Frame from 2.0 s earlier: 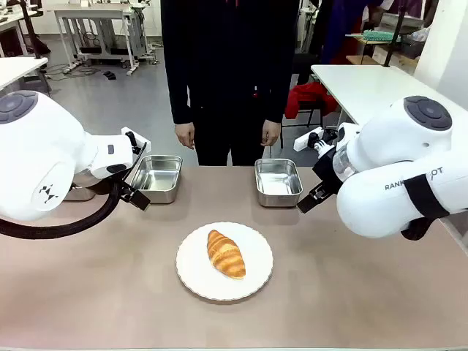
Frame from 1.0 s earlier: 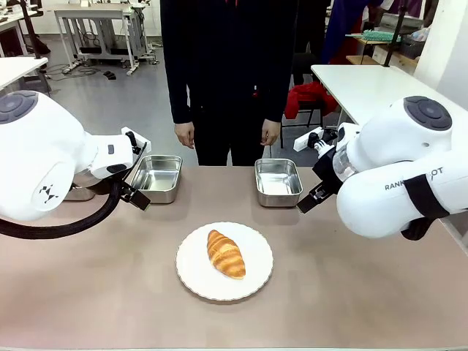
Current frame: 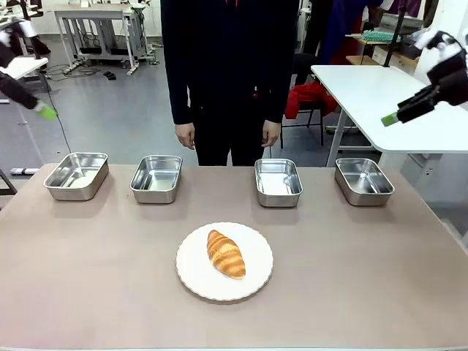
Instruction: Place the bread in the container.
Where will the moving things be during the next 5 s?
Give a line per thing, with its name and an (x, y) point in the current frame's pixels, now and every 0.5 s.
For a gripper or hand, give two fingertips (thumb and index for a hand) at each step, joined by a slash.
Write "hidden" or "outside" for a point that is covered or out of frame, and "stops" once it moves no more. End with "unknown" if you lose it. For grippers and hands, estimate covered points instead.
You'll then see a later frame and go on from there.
robot's left gripper: (52, 119)/(43, 108) (46, 121)/(39, 109) (22, 101)/(15, 91) outside outside outside outside outside stops
robot's right gripper: (400, 111)/(385, 124) (396, 111)/(381, 125) (436, 90)/(423, 102) outside/(467, 94) outside outside stops

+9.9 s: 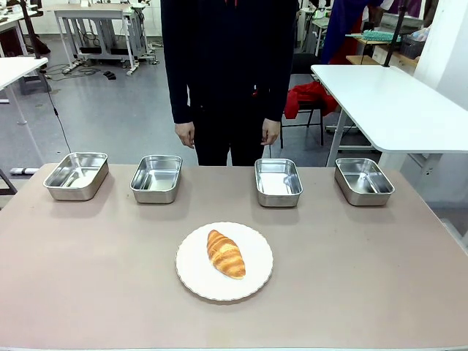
hand on the right: (263, 140)/(262, 144) (263, 140)/(262, 144) (263, 140)/(262, 144) (263, 140)/(262, 144) (263, 140)/(262, 144) (258, 101)/(254, 107) (248, 36)/(240, 46) outside outside outside (216, 41)/(211, 53)

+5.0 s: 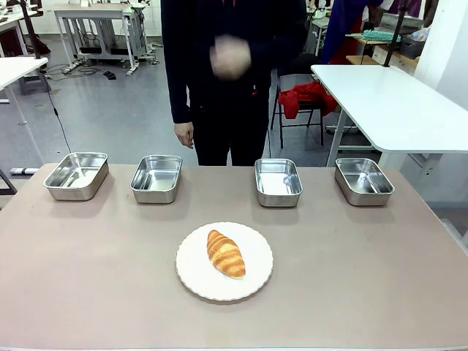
hand on the left: (191, 143)/(192, 148) (190, 144)/(191, 149) (191, 144)/(191, 149) (191, 144)/(192, 149) (191, 144)/(193, 149) (192, 144)/(193, 149) (192, 144)/(193, 149) (190, 145)/(190, 150) (172, 149)/(168, 153) (127, 150)/(106, 152) (116, 148)/(94, 153)
hand on the right: (216, 41)/(211, 53) (267, 134)/(265, 137) (266, 137)/(264, 141) (264, 139)/(262, 143) (263, 139)/(260, 143) (263, 140)/(260, 143) (263, 140)/(260, 143) (263, 140)/(260, 143) (263, 140)/(260, 143) (265, 139)/(263, 143) (278, 137)/(276, 141)

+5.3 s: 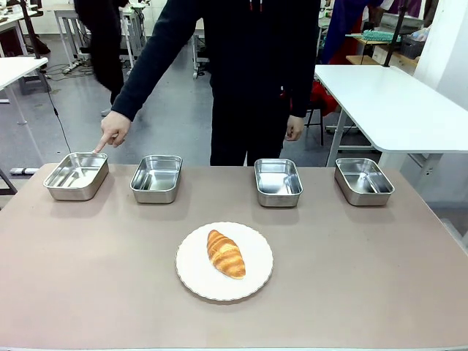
hand on the right: (288, 135)/(286, 139) (289, 136)/(286, 139) (277, 136)/(274, 141) (265, 137)/(262, 142) stops
robot's left gripper: outside outside (11, 67)/(5, 58) (114, 103)/(94, 100) (161, 159)/(137, 157) (159, 152)/(134, 150) (199, 178)/(165, 181) (233, 206)/(198, 216) (241, 217)/(206, 231) (237, 223)/(201, 234) (248, 236)/(212, 247)

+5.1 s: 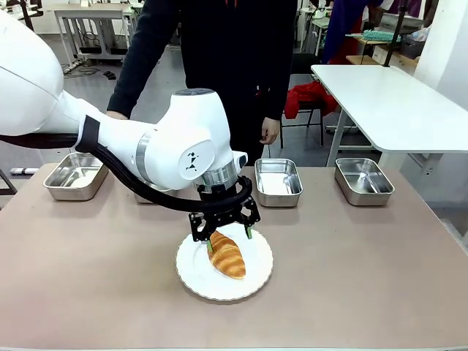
croissant bread: (226, 254) (226, 254) (226, 254) (227, 255) (228, 255) (225, 236) (166, 191) (104, 167) (84, 164) (77, 166) (69, 167)
robot's left gripper: (249, 239)/(213, 250) (248, 249)/(212, 260) (244, 253)/(209, 263) (237, 254)/(211, 261) (232, 255)/(218, 260) (232, 243)/(218, 248) (177, 179)/(162, 182) (101, 166)/(87, 166) (105, 166)/(92, 166) (84, 166)/(73, 164) (79, 169)/(70, 168)

